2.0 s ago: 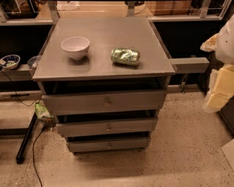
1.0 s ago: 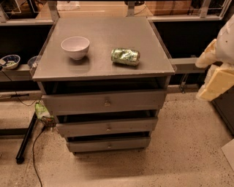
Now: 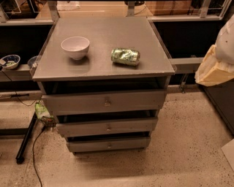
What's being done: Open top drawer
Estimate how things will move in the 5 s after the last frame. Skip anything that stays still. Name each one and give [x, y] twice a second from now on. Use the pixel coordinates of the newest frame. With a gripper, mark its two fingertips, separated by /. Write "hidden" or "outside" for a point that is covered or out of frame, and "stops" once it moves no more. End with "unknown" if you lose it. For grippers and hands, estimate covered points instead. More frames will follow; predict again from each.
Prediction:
robot gripper: [196, 78]/[196, 81] [194, 82]/[195, 85] [188, 92]/[189, 95] [182, 100]/[183, 102] [176, 102]/[177, 105] [167, 100]/[168, 102] [163, 100]/[164, 102] [157, 101]/[158, 103] [151, 99]/[152, 102] [150, 98]/[151, 100] [150, 98]/[150, 100]

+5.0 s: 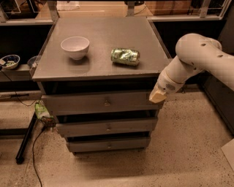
robot gripper: [150, 98]/[150, 100] [148, 93]/[150, 107] [151, 84]/[152, 115] [151, 83]/[152, 115] [151, 84]/[151, 114] [149, 83]/[149, 113] [147, 83]/[147, 111] [147, 88]/[147, 117] [146, 89]/[146, 116] [144, 89]/[144, 116] [144, 89]/[143, 116]

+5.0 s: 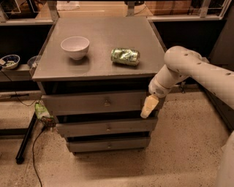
robot gripper: [144, 89]/[143, 116] [147, 90]/[147, 118] [147, 90]/[148, 119] [148, 89]/[146, 118] [148, 88]/[146, 118] [142, 86]/[141, 115] [141, 86]/[140, 114] [141, 88]/[140, 116] [142, 90]/[140, 119] [143, 91]/[142, 120] [145, 93]/[144, 121]

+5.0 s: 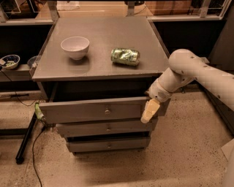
robot gripper: [145, 93]/[144, 121] [148, 96]/[151, 127] [150, 101]/[156, 132] [149, 100]/[154, 131] [150, 97]/[151, 130] [151, 93]/[149, 127] [151, 93]/[150, 126] [147, 95]/[146, 124] [144, 97]/[144, 124] [144, 98]/[145, 125] [144, 98]/[146, 127]

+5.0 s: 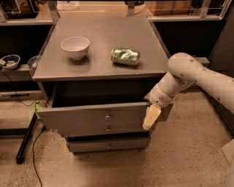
grey top drawer: [105, 104] [105, 105] [105, 106] [105, 108] [106, 110] [106, 111] [106, 112] [106, 113] [106, 114] stops
robot gripper: [144, 98]/[146, 127] [144, 100]/[148, 130] [143, 103]/[152, 133] [145, 106]/[158, 138] [147, 109]/[163, 143] [149, 112]/[168, 147] [151, 114]/[172, 150] [154, 117]/[177, 153] [158, 119]/[181, 157] [161, 122]/[186, 160] [165, 124]/[190, 163]

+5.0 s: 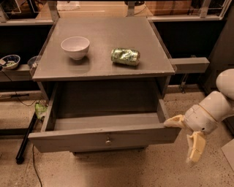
robot gripper: [165, 124]/[190, 163] [160, 111]/[180, 150] [157, 109]/[176, 148] [154, 112]/[171, 151] [148, 116]/[166, 154] [143, 120]/[160, 157] [140, 122]/[157, 160] [140, 123]/[161, 161] [141, 124]/[163, 162] [142, 125]/[167, 163] [146, 127]/[174, 166]

